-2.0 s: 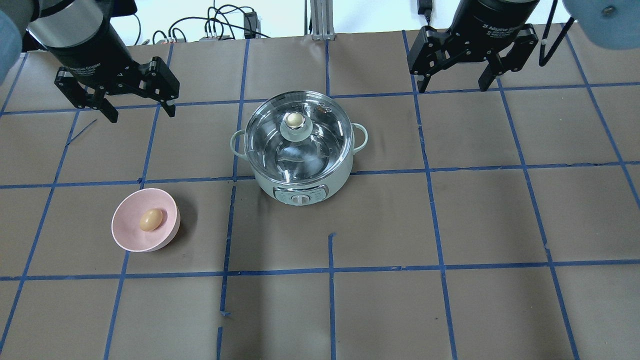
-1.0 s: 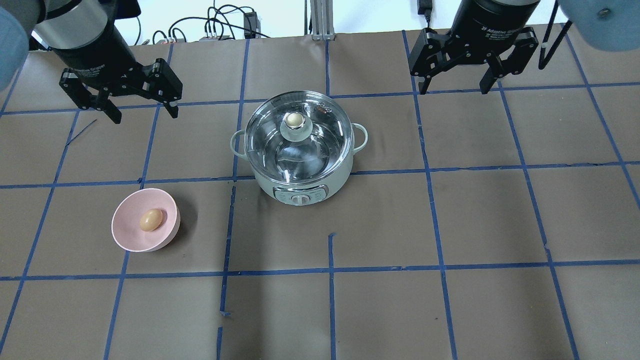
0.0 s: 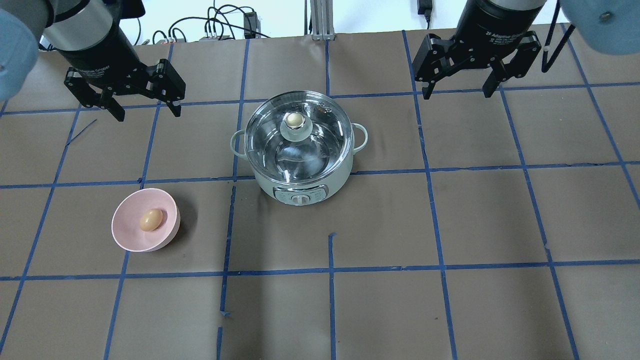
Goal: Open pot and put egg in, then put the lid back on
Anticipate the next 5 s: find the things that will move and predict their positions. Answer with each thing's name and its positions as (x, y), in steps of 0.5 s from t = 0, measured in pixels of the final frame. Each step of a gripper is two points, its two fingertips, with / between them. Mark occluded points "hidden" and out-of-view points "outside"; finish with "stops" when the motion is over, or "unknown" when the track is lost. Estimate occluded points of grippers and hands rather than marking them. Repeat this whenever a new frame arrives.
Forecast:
glass pot lid: (298, 137) (298, 137) (298, 137) (298, 137) (298, 137) (298, 137) (298, 137) (298, 137) (298, 137) (302, 124) (377, 111)
robot's left gripper: (125, 117)/(177, 112) (124, 115)/(175, 110) (121, 112)/(173, 107) (125, 103)/(176, 98) (123, 96)/(174, 91) (129, 102)/(178, 98) (135, 111)/(183, 108) (93, 138)/(139, 134) (96, 188)/(136, 182) (104, 204)/(142, 199) (120, 219)/(155, 219)
robot's right gripper: (428, 95)/(485, 94) (433, 95)/(489, 90) (430, 99)/(486, 94) (419, 104)/(474, 99) (354, 97)/(400, 88) (304, 107)/(343, 95) (287, 125)/(323, 112) (277, 129)/(312, 117) (285, 131)/(307, 122) (291, 113)/(313, 105) (369, 91)/(397, 85)

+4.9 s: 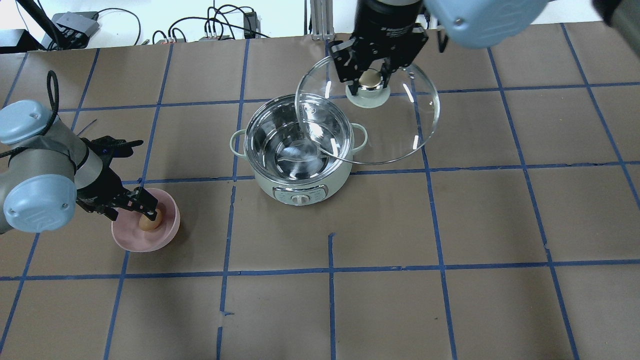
glass pot lid: (367, 109) (441, 124) (457, 130) (461, 131) (461, 129) (463, 129) (466, 128) (467, 129) (465, 128) stops
brown egg: (151, 219) (151, 219) (151, 220) (151, 221) (152, 221) (153, 221) (155, 221) (156, 221) (153, 216) (148, 194) (163, 166)
robot's left gripper: (117, 217)/(153, 216) (124, 222)/(159, 224) (124, 217)/(158, 219) (131, 218)/(165, 221) (138, 213)/(170, 217) (145, 213)/(172, 215) (151, 214)/(168, 216) (151, 213)/(168, 215) (149, 211)/(166, 213) (141, 190)/(159, 192) (149, 146)/(169, 146)
robot's right gripper: (353, 93)/(380, 86) (436, 103)/(465, 101) (444, 111)/(474, 108) (448, 112)/(479, 108) (448, 110)/(479, 106) (451, 109)/(482, 104) (454, 108)/(484, 104) (454, 109)/(485, 105) (452, 109)/(483, 105) (452, 108)/(483, 105) (448, 106)/(480, 104)

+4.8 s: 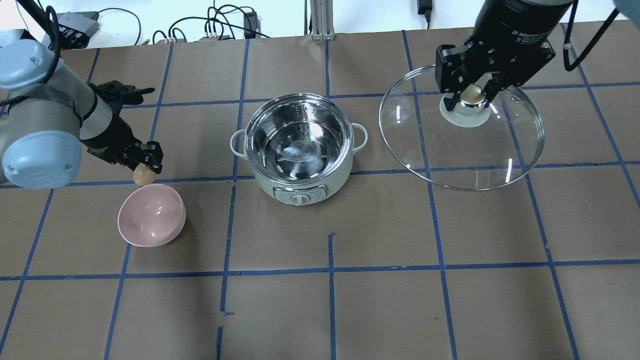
glass pot lid: (462, 127) (461, 127) (460, 128) (461, 127) (463, 124) (423, 100) (330, 110) (293, 127) (294, 134) stops
brown egg: (144, 174) (188, 155) (232, 135) (264, 132) (281, 146) (273, 149) stops
robot's left gripper: (140, 169)/(159, 170) (175, 125)/(195, 122) (231, 115)/(251, 112) (252, 123)/(270, 122) (240, 113)/(266, 111) (166, 96)/(206, 90) (101, 119)/(150, 118) (123, 115)/(172, 114) stops
robot's right gripper: (449, 107)/(481, 104) (447, 105)/(479, 104) (447, 107)/(479, 106) (449, 107)/(481, 105) (451, 104)/(482, 102) (417, 79)/(445, 74) (309, 94)/(332, 90) (276, 116)/(299, 112) (282, 124)/(304, 118) (286, 127)/(307, 120) (286, 127)/(307, 121)

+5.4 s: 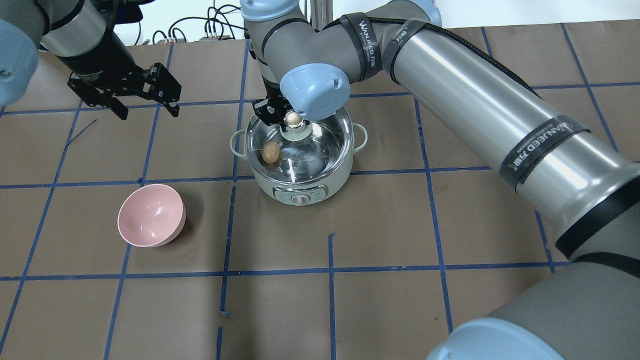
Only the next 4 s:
robot's right gripper: (287, 128)/(308, 122) (280, 121)/(319, 110) (320, 89)/(367, 80) (398, 94)/(453, 88) (405, 108)/(460, 101) stops

